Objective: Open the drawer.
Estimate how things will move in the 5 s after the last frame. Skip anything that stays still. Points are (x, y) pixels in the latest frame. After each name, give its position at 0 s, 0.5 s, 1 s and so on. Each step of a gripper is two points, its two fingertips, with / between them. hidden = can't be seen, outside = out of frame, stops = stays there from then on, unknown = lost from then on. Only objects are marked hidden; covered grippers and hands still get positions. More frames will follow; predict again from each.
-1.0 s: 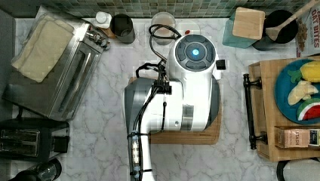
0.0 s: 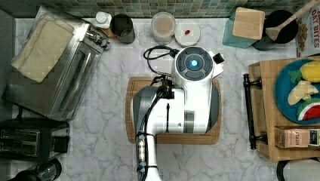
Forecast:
gripper: (199, 89)/(175, 82) (221, 86)/(197, 84) (245, 95)/(220, 95) (253, 96)/(228, 95) (253, 100)/(230, 100) (261, 105)/(238, 105) (262, 109)/(240, 108) (259, 102)/(237, 101) (254, 105)/(233, 105) (252, 113)/(232, 113) (252, 117)/(231, 116)

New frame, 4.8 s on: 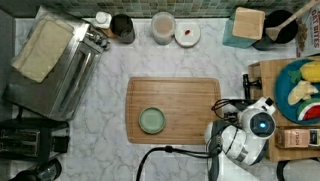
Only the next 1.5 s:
wooden drawer with black handle: (286, 111) (278, 111) (261, 112) (241, 112)
gripper: (253, 116)/(232, 115) (245, 117)/(225, 114) (225, 114)/(206, 111) (200, 115)/(181, 113)

